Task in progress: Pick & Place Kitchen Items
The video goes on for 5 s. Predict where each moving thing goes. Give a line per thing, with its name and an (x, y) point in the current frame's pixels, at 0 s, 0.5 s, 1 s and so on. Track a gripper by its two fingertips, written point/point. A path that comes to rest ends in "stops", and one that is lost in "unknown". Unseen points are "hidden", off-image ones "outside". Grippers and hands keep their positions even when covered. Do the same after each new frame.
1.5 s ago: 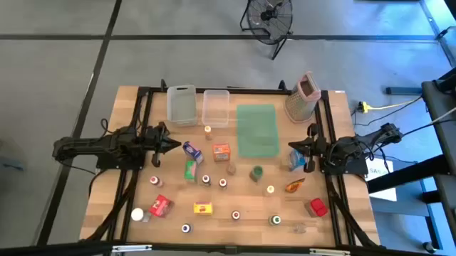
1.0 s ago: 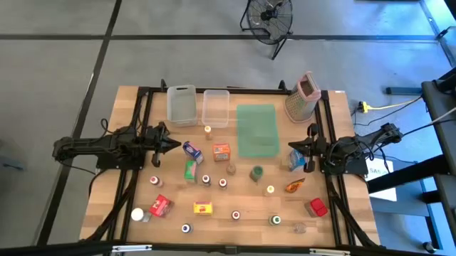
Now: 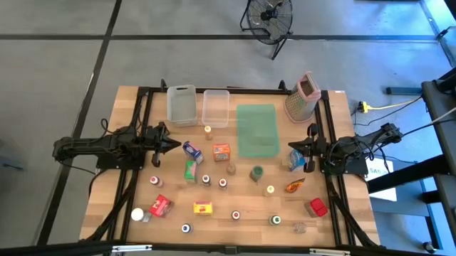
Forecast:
robot's left gripper: (182, 145)/(182, 145) (182, 145)/(182, 145) (182, 145)/(182, 145) (182, 145)/(182, 145) (182, 145)/(182, 145) (182, 145)/(182, 145) (181, 147)/(181, 147) (180, 146)/(180, 146) (174, 144)/(171, 148) (163, 132)/(162, 140) (153, 134)/(157, 141)
robot's right gripper: (289, 144)/(289, 144) (289, 144)/(289, 144) (289, 144)/(289, 143) (289, 143)/(289, 143) (303, 132)/(303, 132) (330, 129)/(330, 129) (308, 136)/(308, 136) (270, 154)/(267, 147) (265, 160)/(258, 143) (264, 163)/(258, 145) (264, 169)/(257, 151)

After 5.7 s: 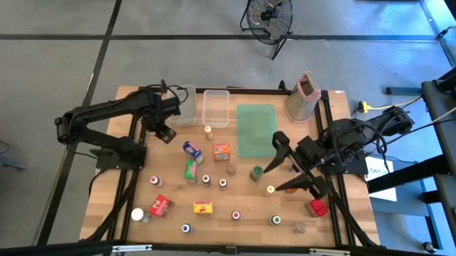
robot's left gripper: (155, 131)/(161, 136) (153, 127)/(159, 133) (154, 130)/(161, 136) (153, 129)/(162, 139) (155, 126)/(162, 137) (156, 122)/(163, 132) (158, 125)/(166, 134) (159, 124)/(166, 134) (157, 128)/(164, 138) (158, 129)/(164, 139) (158, 132)/(161, 137)
robot's right gripper: (275, 190)/(263, 173) (273, 185)/(262, 168) (264, 152)/(259, 135) (257, 139)/(255, 124) stops

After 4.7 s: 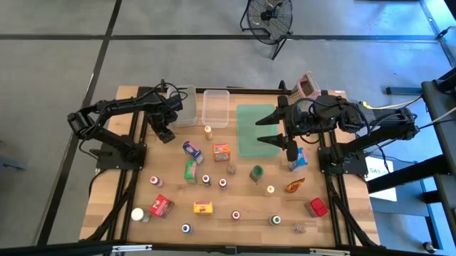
small black box: (162, 131) (161, 130) (158, 118) (167, 95) (171, 78) (172, 89) (173, 93) (174, 96) stops
robot's left gripper: (157, 130)/(163, 138) (156, 134)/(159, 137) (149, 132)/(153, 135) (160, 93)/(163, 98) (169, 80)/(171, 84) (168, 92)/(173, 95) (169, 95)/(175, 96) (170, 99)/(175, 100) stops
robot's right gripper: (257, 139)/(255, 124) (256, 139)/(255, 124) (257, 139)/(255, 124) (257, 139)/(255, 124) (258, 140)/(256, 126) (259, 140)/(257, 125) (260, 147)/(257, 132) stops

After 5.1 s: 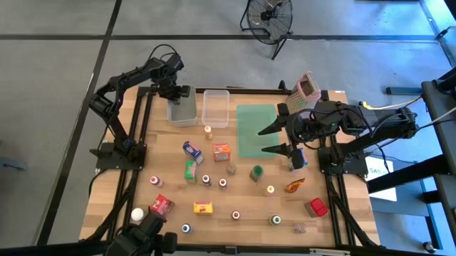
robot's left gripper: (172, 99)/(177, 100) (172, 100)/(179, 100) (173, 102)/(179, 102) (173, 99)/(181, 100) (169, 85)/(177, 87) (173, 98)/(180, 103) (181, 129)/(179, 140) (179, 135)/(174, 145) (179, 138)/(174, 147) (184, 139)/(180, 148) (184, 138)/(180, 146)
robot's right gripper: (261, 150)/(258, 135) (261, 149)/(258, 134) (260, 149)/(258, 133) (260, 149)/(258, 134) (260, 148)/(258, 133) (260, 146)/(257, 132) (260, 147)/(257, 132) (258, 155)/(255, 141) (255, 154)/(250, 139) (249, 153)/(246, 139) (249, 153)/(246, 137)

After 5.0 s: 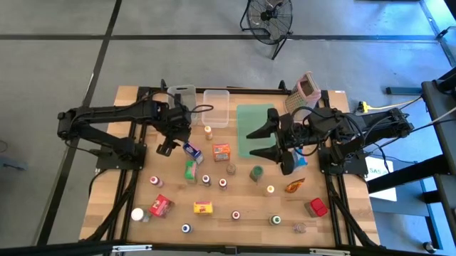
dark blue and white carton: (192, 152) (192, 152) (192, 152) (192, 152) (193, 152) (197, 145) (204, 132) (211, 119) (221, 126) (225, 128) (226, 127)
robot's left gripper: (184, 138)/(180, 146) (186, 137)/(180, 149) (189, 140)/(182, 152) (192, 142)/(186, 154) (192, 143)/(187, 153) (188, 146)/(186, 150) (181, 134)/(180, 138) (200, 115)/(200, 119) (214, 127)/(214, 131) stops
robot's right gripper: (249, 153)/(246, 137) (248, 149)/(246, 134) (247, 147)/(246, 132) (247, 147)/(246, 132) (247, 147)/(246, 132) (247, 145)/(247, 131) (246, 141)/(247, 125) (236, 138)/(238, 118) (227, 131)/(231, 112) (225, 134)/(229, 115) (223, 133)/(227, 115)

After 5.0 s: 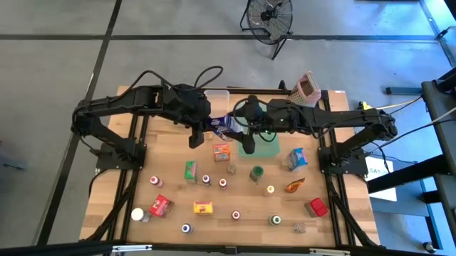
dark blue and white carton: (226, 127) (226, 127) (226, 127) (226, 127) (226, 127) (226, 127) (227, 127) (239, 120) (262, 108) (278, 106) (291, 107)
robot's left gripper: (216, 126)/(217, 129) (216, 126)/(217, 129) (216, 125)/(217, 129) (216, 125)/(217, 129) (216, 125)/(217, 129) (216, 125)/(217, 129) (217, 124)/(217, 130) (217, 116)/(218, 126) (201, 112)/(203, 122) (194, 115)/(196, 125) (192, 116)/(194, 126)
robot's right gripper: (223, 133)/(227, 115) (223, 130)/(226, 115) (222, 129)/(223, 119) (221, 128)/(223, 118) (221, 127)/(223, 119) (221, 127)/(222, 121) (221, 127)/(222, 121) (234, 119)/(235, 114) (265, 101)/(269, 97) (252, 113)/(254, 109) (289, 104)/(291, 101)

